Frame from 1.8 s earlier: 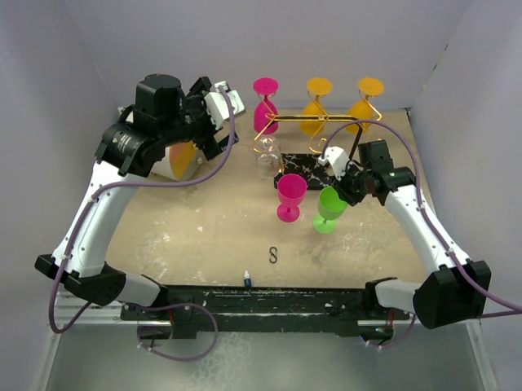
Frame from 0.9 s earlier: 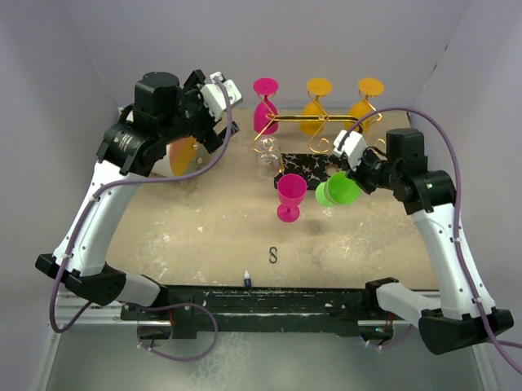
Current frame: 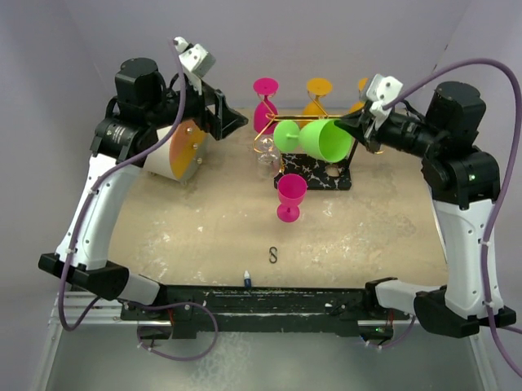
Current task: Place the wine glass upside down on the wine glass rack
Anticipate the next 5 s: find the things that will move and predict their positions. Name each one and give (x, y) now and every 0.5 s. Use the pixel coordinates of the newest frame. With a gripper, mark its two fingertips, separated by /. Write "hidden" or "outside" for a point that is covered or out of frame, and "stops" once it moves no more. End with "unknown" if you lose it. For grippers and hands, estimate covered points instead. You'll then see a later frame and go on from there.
green wine glass: (315, 139) (310, 117) (307, 104) (306, 107) (306, 109) (303, 110) (292, 109) (300, 130) (327, 160) (347, 171) (344, 159)
robot's left gripper: (227, 98)/(247, 119) (250, 99)/(266, 110) (267, 105)/(276, 112) (271, 109)/(275, 111) (272, 107)/(272, 107) (272, 106)/(272, 106) (254, 99)/(254, 99) (265, 106)/(265, 106) (304, 130)/(304, 130) (336, 144)/(336, 144) (336, 136)/(336, 136)
robot's right gripper: (336, 120)/(336, 119) (334, 91)/(334, 91) (334, 87)/(334, 87) (331, 91)/(331, 91) (330, 93)/(331, 93) (328, 103)/(336, 94) (345, 112)/(368, 88) (380, 97)/(410, 81) (389, 98)/(419, 88) (397, 100)/(434, 93) (401, 100)/(441, 92)

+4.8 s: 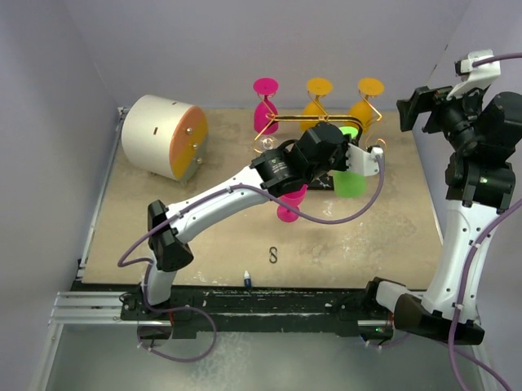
green wine glass: (349, 165) (338, 152) (333, 154) (330, 151) (327, 154) (324, 157) (321, 159) (321, 163) (324, 163) (328, 165) (324, 166)
robot's left gripper: (339, 140)/(339, 140) (327, 128)/(327, 128) (322, 131)/(322, 131) (319, 127)/(319, 127) (316, 131)/(316, 131) (314, 136)/(314, 136) (313, 137)/(313, 137) (313, 141)/(313, 141) (316, 142)/(316, 142) (322, 144)/(322, 144) (326, 144)/(326, 147)

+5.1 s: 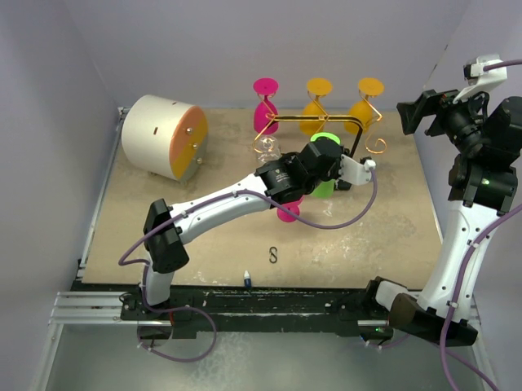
pink wine glass: (290, 196) (290, 196) (290, 196) (290, 196) (290, 196) (290, 196) (290, 196) (290, 196) (290, 196) (290, 198) (292, 219)
robot's left gripper: (326, 144)/(326, 147) (328, 143)/(329, 148) (329, 143)/(329, 151) (329, 146)/(330, 157) (327, 149)/(329, 173) (306, 172)/(303, 203) (292, 190)/(286, 217) (297, 195)/(291, 220) (296, 197)/(291, 213) (292, 207)/(291, 210) (287, 226)/(287, 226)

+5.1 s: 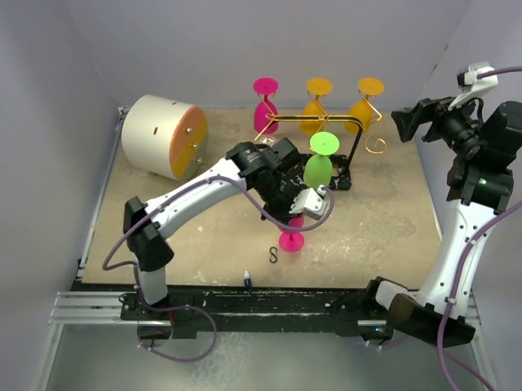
pink wine glass: (292, 222) (302, 217) (307, 145) (302, 80) (308, 86) (310, 84) (311, 85) (317, 84) (342, 81) (391, 80) (447, 85)
robot's left gripper: (288, 230)/(288, 230) (288, 229)/(288, 229) (292, 159)/(292, 159) (298, 99)/(298, 99) (312, 103)/(312, 103) (312, 102)/(312, 102) (313, 103)/(313, 103) (313, 105)/(314, 107) (291, 94)/(307, 128) (243, 96)/(266, 135) (216, 93)/(243, 127)
robot's right gripper: (394, 111)/(429, 101) (379, 123)/(406, 101) (380, 111)/(401, 96) (353, 105)/(367, 93) (339, 89)/(348, 84) (338, 88)/(344, 86) (338, 86)/(341, 85) (342, 86)/(342, 86) (375, 85)/(375, 85) (436, 86)/(436, 86) (501, 95)/(501, 95)

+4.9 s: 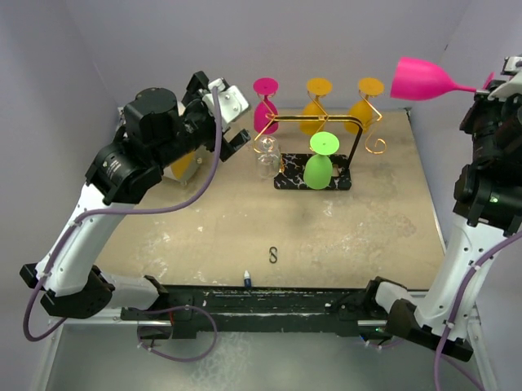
pink wine glass: (435, 81) (469, 99) (461, 126) (427, 143) (400, 146) (383, 148) (372, 156) (367, 162) (366, 166) (370, 168) (370, 168)
robot's left gripper: (222, 94)/(248, 130) (215, 99)/(240, 131) (213, 98)/(239, 130) (210, 97)/(236, 128) (205, 94)/(232, 125) stops
robot's right gripper: (484, 93)/(484, 93) outside (507, 121)/(508, 121) (459, 126)/(459, 126) (418, 123)/(418, 123) (394, 123)/(394, 123) (381, 131)/(381, 131) (376, 135)/(376, 135) (376, 140)/(376, 139) (383, 141)/(383, 141) (385, 141)/(385, 141)

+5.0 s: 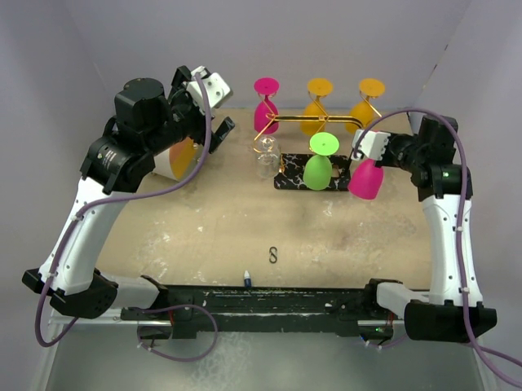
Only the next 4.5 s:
robot's left gripper: (206, 93)/(233, 124) (206, 93)/(233, 125) (206, 95)/(232, 127) (199, 96)/(226, 127) (169, 97)/(201, 121) (149, 108)/(184, 119) (157, 115)/(190, 125) (150, 110)/(185, 121) (141, 113)/(178, 122) (142, 119)/(178, 129)
robot's right gripper: (385, 141)/(385, 141) (385, 145)/(386, 142) (389, 148)/(391, 141) (393, 154)/(398, 143) (400, 163)/(422, 137) (413, 134)/(454, 118) (407, 127)/(450, 117) (417, 125)/(465, 117) (418, 130)/(466, 125) (417, 135)/(464, 131)

